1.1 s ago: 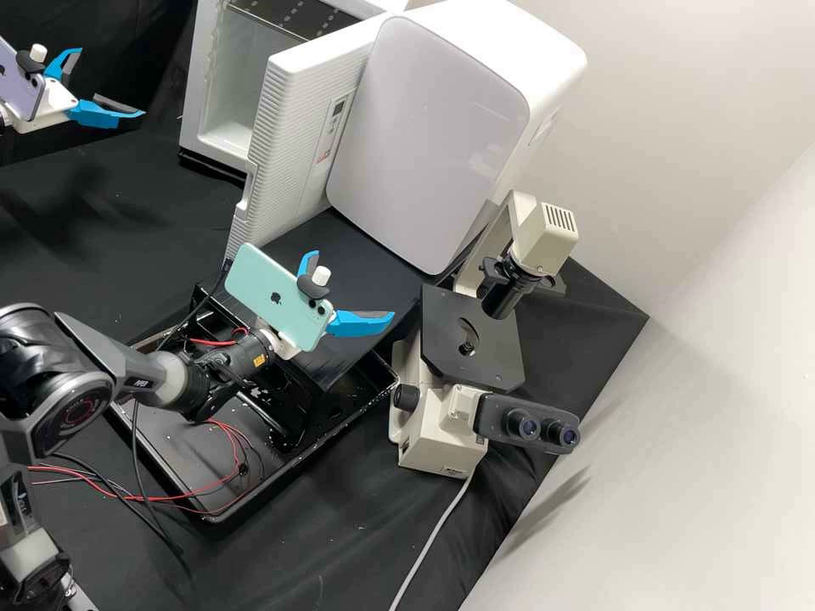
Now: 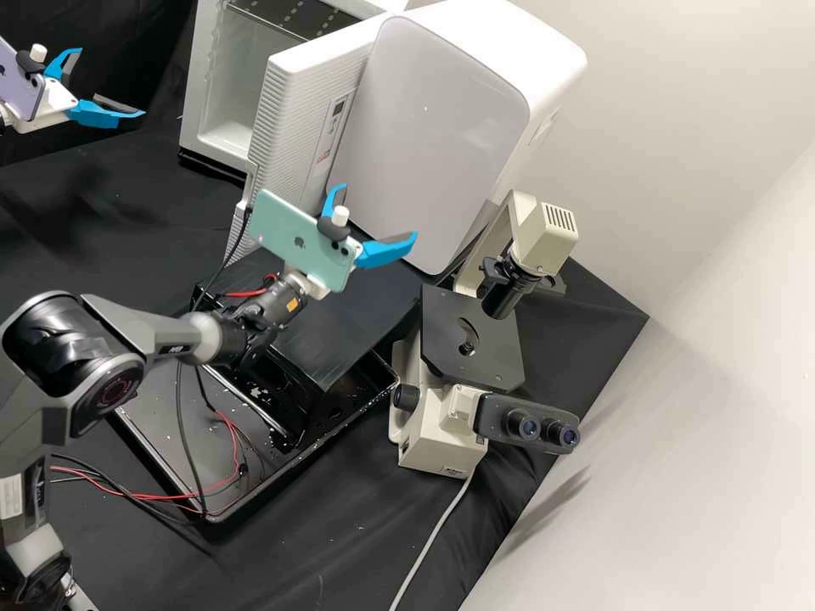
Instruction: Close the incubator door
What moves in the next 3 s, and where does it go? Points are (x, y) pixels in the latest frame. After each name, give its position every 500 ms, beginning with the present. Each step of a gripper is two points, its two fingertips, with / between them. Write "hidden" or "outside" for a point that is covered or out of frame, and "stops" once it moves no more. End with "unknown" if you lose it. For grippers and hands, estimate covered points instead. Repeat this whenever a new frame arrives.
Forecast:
white ribbed incubator door: (306, 132) (306, 132) (305, 132) (298, 128) (278, 115) (274, 104) (271, 97)
right gripper: (346, 185)/(416, 233) (354, 142)/(411, 173) (351, 117)/(393, 134) (337, 99)/(371, 110) (306, 72)/(331, 76) (289, 55)/(312, 57) (279, 45)/(301, 46)

